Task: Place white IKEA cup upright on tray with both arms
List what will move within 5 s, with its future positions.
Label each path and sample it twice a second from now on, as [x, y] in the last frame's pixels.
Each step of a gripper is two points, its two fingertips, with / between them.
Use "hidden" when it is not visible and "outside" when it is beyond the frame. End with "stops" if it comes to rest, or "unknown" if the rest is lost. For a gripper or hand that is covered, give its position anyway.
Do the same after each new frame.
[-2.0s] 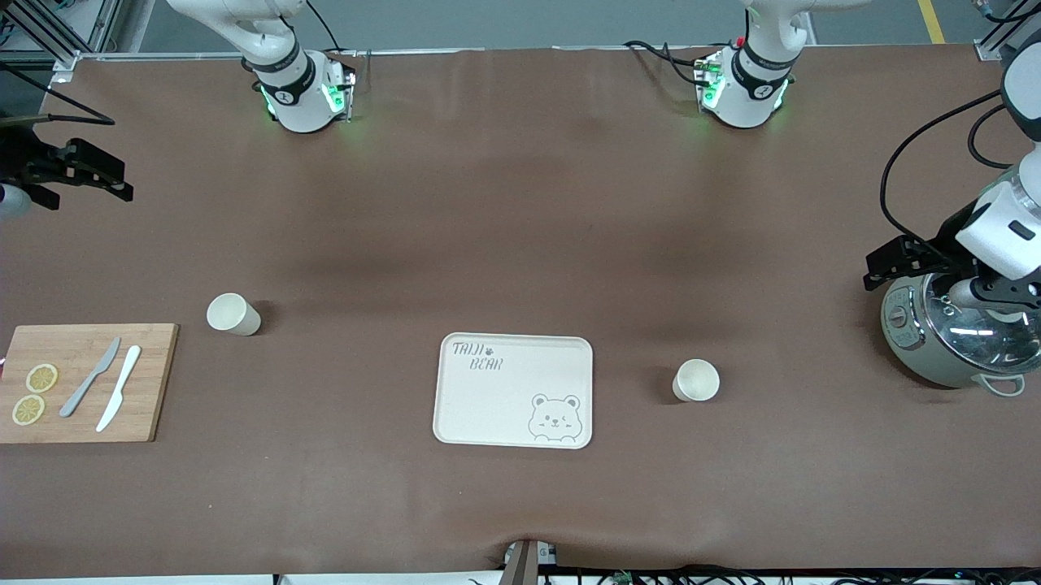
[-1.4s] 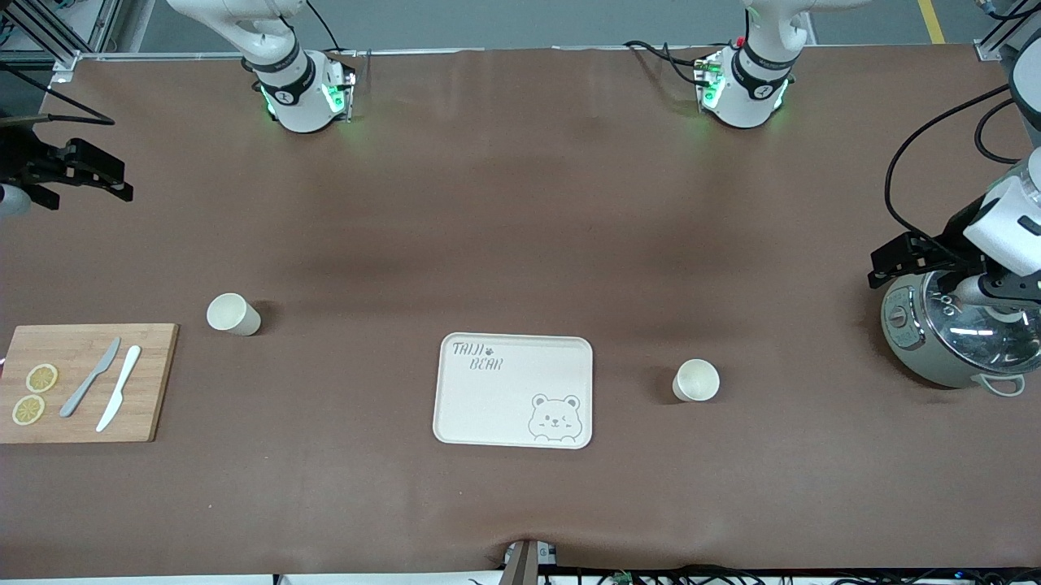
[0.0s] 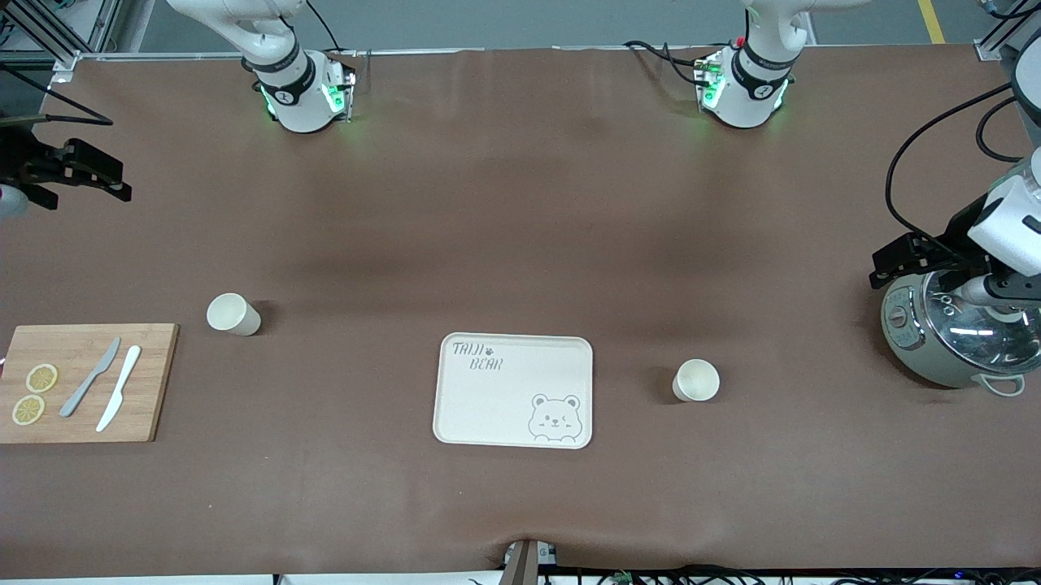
robot's left gripper: [874, 285]/[938, 288] [878, 285]/[942, 288] [880, 285]/[944, 288] [844, 302]/[906, 302] [759, 376]/[813, 374] [729, 392]/[781, 388] [703, 397]/[753, 395] [698, 391]/[746, 390] [694, 388]/[741, 386] stops
robot's right gripper: [61, 203]/[128, 195] [60, 203]/[128, 195] [60, 203]/[128, 195] [60, 204]/[127, 196] [61, 205]/[129, 197] [62, 206]/[129, 198] [68, 211]/[134, 204] [88, 241]/[149, 235] [115, 272]/[171, 266] [134, 295]/[187, 290] [140, 307]/[189, 306]

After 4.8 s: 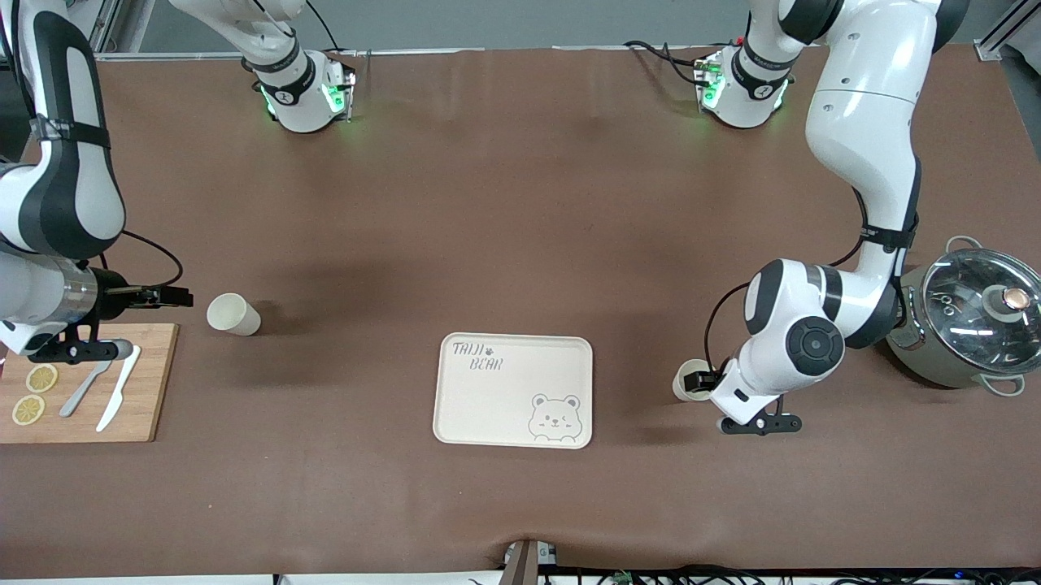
white cup: [234, 315] [234, 315] [234, 315] [234, 315] [234, 315] [232, 314] [229, 314] [231, 322] [239, 336] [246, 342] [262, 344]
white cup: [696, 380] [696, 380] [696, 380] [696, 380] [696, 380] [699, 385] [703, 378] [695, 364] [676, 357] [636, 358] [589, 367]
robot's left gripper: [694, 388]/[740, 386] [694, 387]/[739, 385] [693, 386]/[738, 383] [691, 387]/[734, 385] [702, 388]/[719, 387] [708, 389]/[710, 389] [715, 389]/[717, 389] [711, 361]/[713, 361] [689, 356]/[692, 356] [661, 363]/[663, 363] [589, 365]/[591, 365]
robot's right gripper: [139, 303]/[189, 301] [152, 314]/[198, 314] [174, 312]/[218, 312] [181, 312]/[223, 313] [200, 312]/[218, 312] [211, 313]/[212, 313] [211, 313]/[213, 313] [207, 320]/[208, 320] [218, 334]/[219, 334] [225, 338]/[226, 339] [238, 339]/[239, 339]

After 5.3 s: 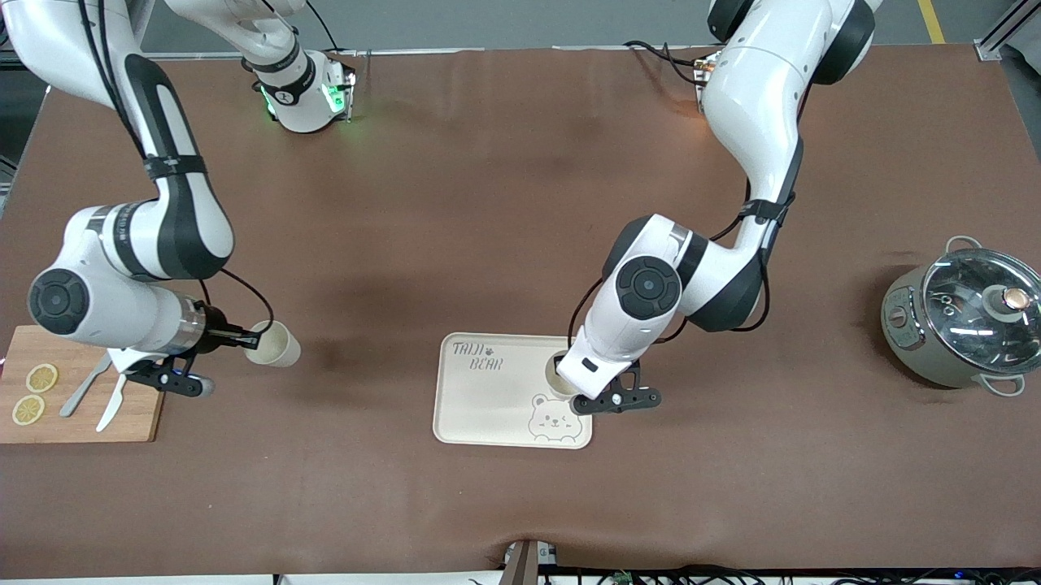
white cup: [273, 345] [324, 349] [348, 349] [379, 351] [415, 353] [433, 356] [456, 361] [472, 364] stops
white cup: [568, 374] [553, 387] [552, 390] [552, 392] [549, 394] stops
robot's left gripper: [580, 378]/[582, 378] [562, 391]/[564, 390] [564, 392]/[566, 392] [560, 394]/[562, 394] [559, 396]/[561, 396] [552, 398]/[568, 396] [540, 405]/[584, 399] [558, 399]/[606, 392] [600, 388]/[653, 382] [702, 372]/[761, 371] [821, 362]/[881, 361]
robot's right gripper: [254, 339]/[255, 340] [308, 341]/[310, 341] [331, 342]/[332, 343] [368, 338]/[369, 338] [405, 342]/[406, 343] [422, 345]/[423, 345] [444, 352]/[445, 352] [453, 350]/[454, 351] [455, 349]/[456, 350] [442, 340]/[466, 362] [422, 329]/[456, 360]

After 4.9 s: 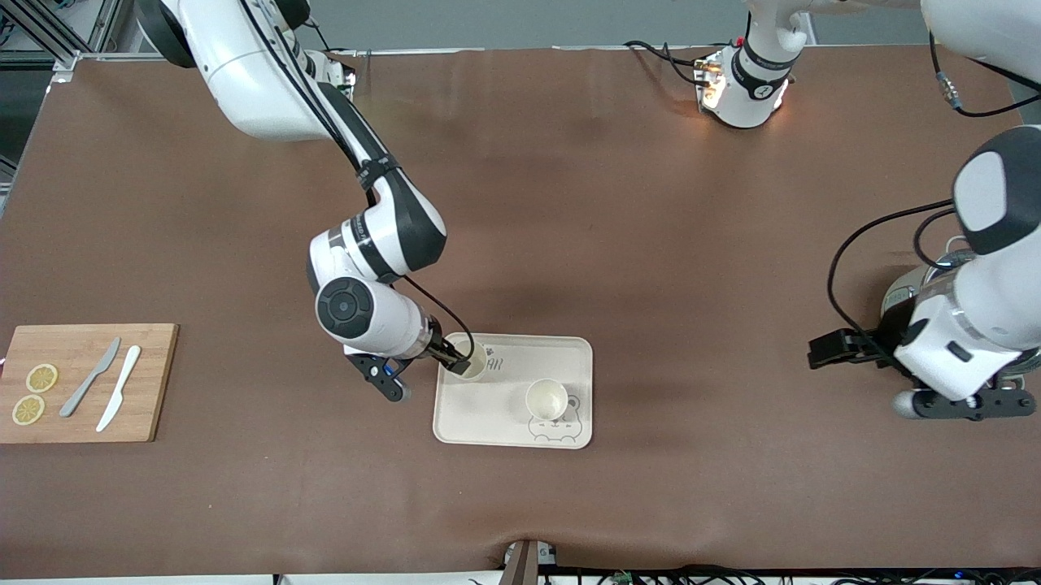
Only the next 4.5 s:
robot's left gripper: [812, 363]/[874, 362] [816, 366]/[874, 364] [804, 345]/[858, 342] [815, 327]/[873, 325] [849, 288]/[911, 284] [853, 278]/[916, 274] [852, 276]/[916, 276] [855, 276]/[920, 277] stops
robot's right gripper: [427, 329]/[460, 359] [387, 339]/[424, 369] [317, 338]/[361, 362] [256, 337]/[308, 351] [201, 322]/[257, 327] [145, 302]/[204, 301] [112, 269]/[174, 263] [86, 237]/[151, 228] [81, 222]/[148, 213] [74, 219]/[140, 206]

